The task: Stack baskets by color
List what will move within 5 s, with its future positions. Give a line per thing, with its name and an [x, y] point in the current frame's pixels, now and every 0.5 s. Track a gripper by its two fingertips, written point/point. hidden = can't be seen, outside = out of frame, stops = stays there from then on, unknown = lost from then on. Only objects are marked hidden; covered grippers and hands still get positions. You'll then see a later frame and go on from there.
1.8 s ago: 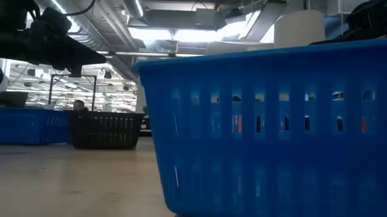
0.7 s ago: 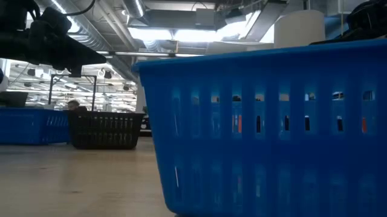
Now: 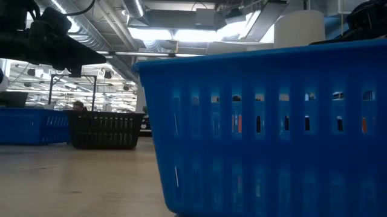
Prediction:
robot's left gripper: [106, 58]/[105, 58] [106, 58]/[105, 58] [101, 21]/[101, 20] [66, 52]/[66, 52] [56, 47]/[56, 46] [45, 44]/[45, 41] [102, 51]/[104, 46] [166, 57]/[168, 58] [176, 103]/[177, 104] [182, 116]/[182, 118] [179, 115]/[179, 117]
robot's right gripper: [315, 44]/[314, 45] [315, 44]/[314, 45] [312, 42]/[311, 42] [312, 26]/[311, 27] [305, 18]/[304, 19] [297, 17]/[297, 17] [296, 7]/[295, 8] outside outside stops

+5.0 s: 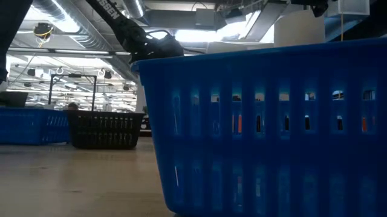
blue plastic basket: hidden hidden hidden hidden [138, 73] [97, 64] [53, 77] [38, 102] [43, 113] [41, 122] [41, 122]
robot's left gripper: [179, 115]/[179, 117] [174, 124]/[174, 126] [173, 123]/[173, 125] [167, 128]/[167, 128] [148, 88]/[148, 88] [67, 47]/[67, 47] outside outside [8, 93]/[2, 93] [55, 46]/[52, 43] [62, 21]/[58, 18]

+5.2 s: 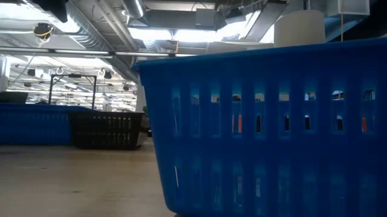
blue plastic basket: [266, 131] [266, 131] [266, 131] [266, 131] [262, 125] [240, 90] [219, 56] [200, 33] [185, 28] [170, 24] [173, 21]
black plastic basket: [108, 130] [108, 130] [108, 130] [108, 130] [108, 130] [108, 130] [108, 130] [109, 130] [111, 130] [114, 130] [117, 130]
robot's left gripper: [68, 19]/[65, 16] [71, 19]/[68, 17] [71, 19]/[67, 17] [71, 19]/[67, 17] [72, 17]/[68, 15] [70, 17]/[66, 15] [6, 45]/outside outside [12, 105]/[11, 105] [54, 117]/[54, 117] [74, 119]/[73, 118]
robot's right gripper: outside outside outside [261, 63]/[263, 81] [249, 85]/[251, 101] [242, 142]/[243, 151] [215, 125]/[215, 126] [147, 16]/[147, 16] [146, 12]/[146, 12] [147, 17]/[147, 17] [152, 20]/[152, 20]

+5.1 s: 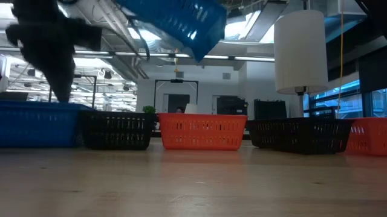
blue plastic basket: [175, 20] [166, 9] [94, 20] [53, 54] [73, 70] [59, 102] [59, 116] [59, 116] [59, 116] [58, 116] [55, 116]
blue plastic basket: [41, 121] [41, 121] [41, 121] [41, 121] [54, 110] [58, 122] [58, 122] [58, 122] [58, 122] [57, 122] [54, 122]
blue plastic basket: [41, 128] [41, 128] [41, 128] [41, 128] [53, 118] [57, 129] [57, 129] [57, 129] [57, 129] [56, 129] [54, 129]
black plastic basket: [117, 130] [117, 130] [117, 130] [117, 130] [155, 127] [163, 131] [163, 131] [163, 131] [163, 131] [163, 119] [185, 96]
black plastic basket: [300, 136] [300, 136] [300, 136] [300, 136] [306, 136] [310, 136] stops
orange plastic basket: [202, 131] [202, 131] [202, 131] [202, 131] [224, 127] [226, 132] stops
robot's left gripper: [71, 105]/[70, 104] [65, 34]/[65, 32] outside outside outside outside outside outside stops
robot's right gripper: [153, 15]/[153, 15] outside outside [59, 27]/[59, 27] [72, 54]/[72, 54] [71, 51]/[72, 53] outside/[97, 4] [152, 21]/[146, 29] [169, 106]/[163, 107] [174, 139]/[171, 137] [185, 66]/[185, 66]

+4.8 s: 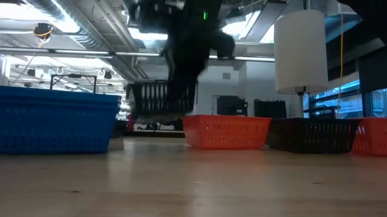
black plastic basket: [162, 101] [221, 90] [279, 80] [307, 99] [313, 120] [313, 115] [309, 114] [305, 113] [302, 115] stops
black plastic basket: [310, 136] [310, 136] [310, 136] [311, 136] [313, 136] [313, 136] [308, 136] [304, 136] [302, 136] stops
orange plastic basket: [226, 132] [226, 132] [226, 132] [226, 132] [226, 132] [224, 132] [220, 132] [216, 132] [214, 132] stops
robot's right gripper: [171, 99]/[171, 99] [222, 53]/[222, 53] [301, 51]/[301, 51] [332, 110]/[332, 110] [333, 120]/[329, 120] [319, 81]/[313, 83] [318, 104]/[313, 105] [310, 106]/[309, 106] [304, 111]/[301, 111] [287, 81]/[282, 85] [280, 86]/[278, 87]

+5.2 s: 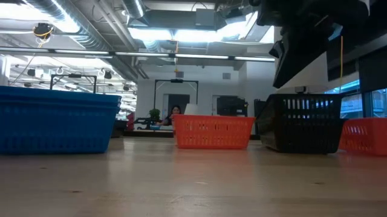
black plastic basket: [300, 116] [301, 131] stops
black plastic basket: [110, 128] [110, 128] [110, 128] [110, 128] [110, 128] [110, 128] [110, 128] [111, 127] [124, 114] [180, 68] [256, 56]
robot's left gripper: outside outside [89, 2]/outside [102, 37]/[105, 37] [121, 75]/[124, 75] [124, 110]/[127, 110] [124, 115]/[127, 115] [117, 128]/[119, 129] [128, 111]/[128, 111] [185, 58]/[185, 58] [265, 41]/[265, 41]
robot's right gripper: [279, 86]/[279, 86] [278, 106]/[277, 106] [257, 11]/[257, 11] outside outside outside outside outside outside outside outside

